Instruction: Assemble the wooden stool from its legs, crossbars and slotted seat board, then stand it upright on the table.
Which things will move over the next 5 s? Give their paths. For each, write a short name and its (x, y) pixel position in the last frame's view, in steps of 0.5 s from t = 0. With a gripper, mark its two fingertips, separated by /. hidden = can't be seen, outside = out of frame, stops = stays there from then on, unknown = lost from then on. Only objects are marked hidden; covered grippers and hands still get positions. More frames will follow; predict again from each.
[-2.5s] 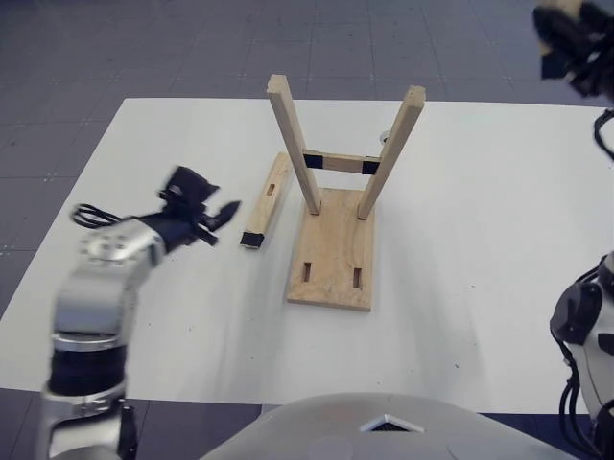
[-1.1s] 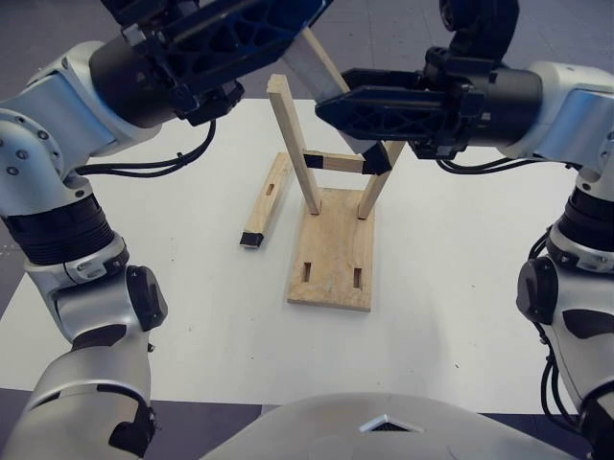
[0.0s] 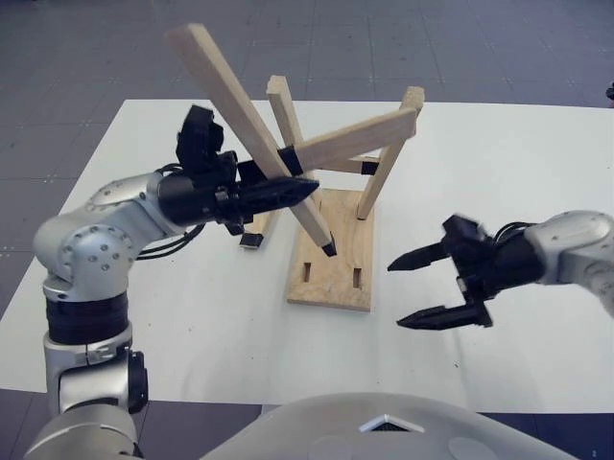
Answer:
wooden seat board with two legs and crossbar: (338, 209) (344, 210) (350, 211) (356, 213) (356, 213) (356, 213) (356, 213) (356, 213) (357, 205) (355, 211) (356, 214)
wooden leg with attached crossbar: (280, 134) (282, 142) (284, 150) (286, 157) (307, 194) (320, 222) (323, 234) (324, 242) (323, 249) (317, 249) (316, 250)
left gripper: (319, 183)/(291, 158) (319, 189)/(291, 164) (319, 196)/(291, 170) (319, 202)/(291, 176) (337, 228)/(312, 206) (349, 248)/(326, 227) (350, 260)/(330, 236) (350, 267)/(335, 241) (346, 269)/(337, 241) (338, 277)/(333, 247) (336, 280)/(332, 251)
right gripper: (396, 323)/(387, 269) (399, 320)/(389, 268) (401, 317)/(391, 267) (404, 313)/(393, 265) (389, 311)/(383, 265) (383, 305)/(381, 260) (389, 294)/(390, 249) (391, 291)/(393, 246) (395, 287)/(398, 241) (388, 287)/(396, 239) (404, 245)/(413, 211)

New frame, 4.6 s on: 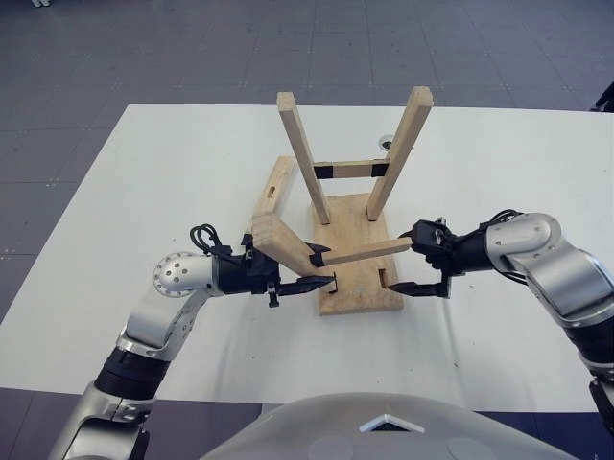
wooden seat board with two legs and crossbar: (355, 213) (356, 215) (359, 217) (362, 213) (359, 207) (347, 184) stops
wooden leg with attached crossbar: (316, 249) (316, 250) (317, 250) (329, 266) (329, 255) (326, 221) stops
left gripper: (336, 279)/(332, 249) (335, 280)/(331, 251) (336, 281)/(332, 252) (346, 286)/(343, 257) (345, 277)/(342, 249) (337, 247)/(330, 221) (325, 258)/(313, 230) (312, 269)/(296, 239) (302, 278)/(282, 246) outside outside
right gripper: (387, 287)/(395, 239) (410, 222)/(418, 196) (432, 129)/(439, 136) (436, 122)/(440, 131) (437, 112)/(440, 122) (421, 96)/(428, 102) (358, 104)/(377, 88) (296, 112)/(325, 73) (257, 125)/(294, 72) (316, 158)/(341, 128) (374, 192)/(389, 184)

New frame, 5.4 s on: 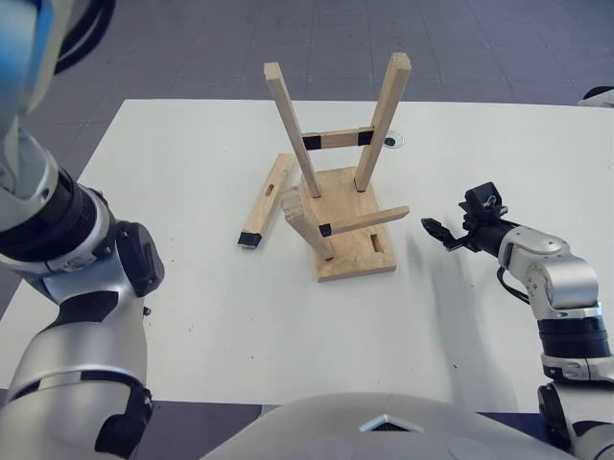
wooden seat board with two legs and crossbar: (345, 182) (337, 165) (329, 148) (320, 130) stops
wooden leg with attached crossbar: (328, 222) (336, 198) (344, 173) (352, 149) stops
slotted wooden leg: (268, 200) (265, 191) (263, 182) (260, 173) (260, 174) (257, 174) (244, 172) (217, 170) hidden hidden hidden
left gripper: outside outside outside (270, 172)/(262, 180) (266, 209)/(258, 216) (259, 205)/(250, 214) (244, 197)/(234, 206) (225, 198)/(217, 207) outside outside (341, 0)/(302, 0)
right gripper: (421, 218)/(427, 228) (417, 214)/(423, 224) (413, 210)/(419, 220) (409, 206)/(414, 217) (402, 201)/(408, 212) (398, 193)/(403, 203) (401, 168)/(405, 179) (423, 133)/(426, 144) outside outside outside

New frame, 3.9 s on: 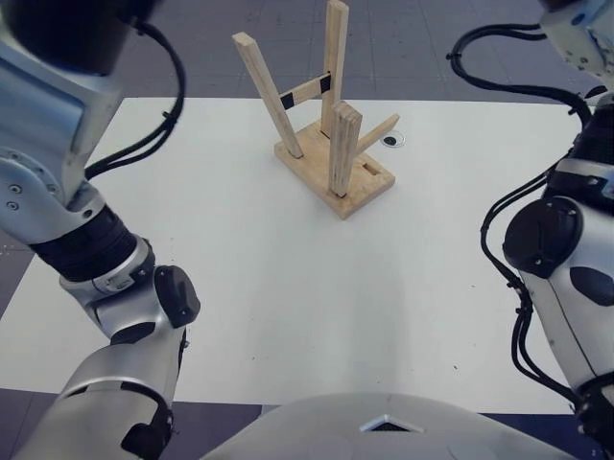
wooden seat board with two legs and crossbar: (320, 130) (320, 130) (320, 130) (320, 130) (320, 130) (320, 130) (328, 135) (338, 141) (355, 158) (365, 171) (371, 182)
wooden leg with attached crossbar: (352, 149) (352, 149) (352, 149) (352, 149) (352, 149) (352, 149) (354, 156) (356, 166) (348, 189) (342, 207) (337, 221)
left gripper: outside outside outside (344, 22)/(307, 19) (353, 78)/(318, 68) (362, 134)/(329, 117) (361, 155)/(334, 132) (359, 166)/(338, 140) (340, 193)/(325, 163) (327, 214)/(316, 179) (318, 230)/(309, 191)

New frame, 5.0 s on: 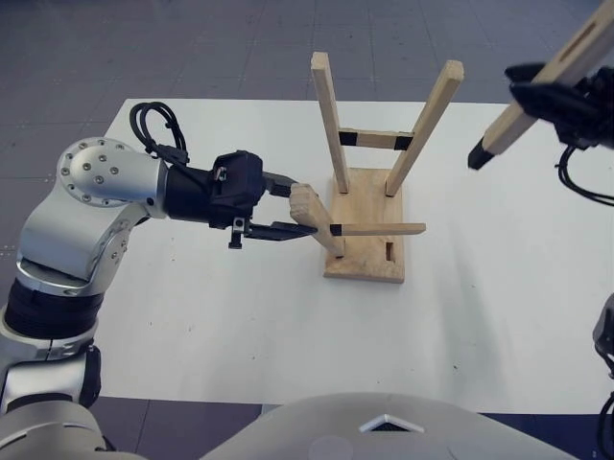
wooden leg with attached crossbar: (337, 221) (335, 221) (334, 220) (332, 219) (333, 219) (333, 219) (333, 219) (331, 216) (329, 216) (327, 210) (323, 200)
slotted wooden leg: (559, 75) (525, 127) (491, 180) (457, 233) (458, 229) (456, 227) (448, 223) (443, 218) (442, 220) (437, 217) (429, 211)
left gripper: (318, 230)/(309, 191) (316, 228)/(307, 189) (314, 227)/(306, 187) (312, 225)/(304, 185) (312, 225)/(305, 184) (313, 225)/(306, 184) (313, 225)/(306, 183) (312, 222)/(304, 181) (311, 221)/(303, 180) (304, 208)/(298, 160) (294, 186)/(289, 126)
right gripper: (508, 89)/(504, 72) (469, 144)/(469, 123) (429, 199)/(435, 175) (390, 254)/(400, 226) (390, 253)/(398, 226) (390, 254)/(397, 227) (386, 254)/(394, 226) (381, 250)/(390, 223) (380, 251)/(389, 223) (377, 248)/(388, 220) (372, 241)/(386, 214)

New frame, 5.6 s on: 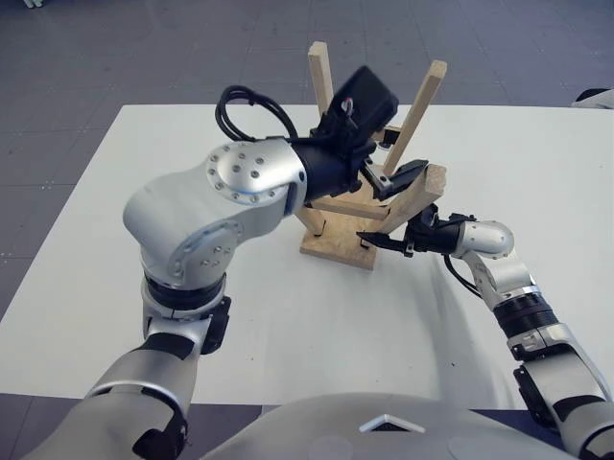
wooden leg with attached crossbar: (305, 190) (305, 190) (304, 190) (301, 189) (298, 188) (300, 188) (301, 188) (311, 196) (321, 201) (323, 203) (329, 203)
slotted wooden leg: (408, 203) (407, 202) (406, 204) (402, 201) (400, 199) (401, 200) (403, 200) (415, 202) (425, 207) (426, 210) (433, 207)
left gripper: (428, 161)/(378, 132) (376, 171)/(326, 134) (371, 197)/(336, 161) (385, 172)/(346, 145) outside (269, 187)/(261, 174) (225, 181)/(217, 180) (271, 204)/(264, 197) (300, 212)/(293, 203) (298, 212)/(293, 202) (305, 212)/(299, 202)
right gripper: (356, 233)/(376, 208) (355, 233)/(376, 208) (355, 235)/(376, 209) (354, 235)/(374, 209) (354, 235)/(373, 208) (355, 236)/(374, 209) (357, 237)/(375, 209) (366, 239)/(383, 211) (371, 242)/(389, 212) (372, 243)/(389, 213) (381, 255)/(395, 214)

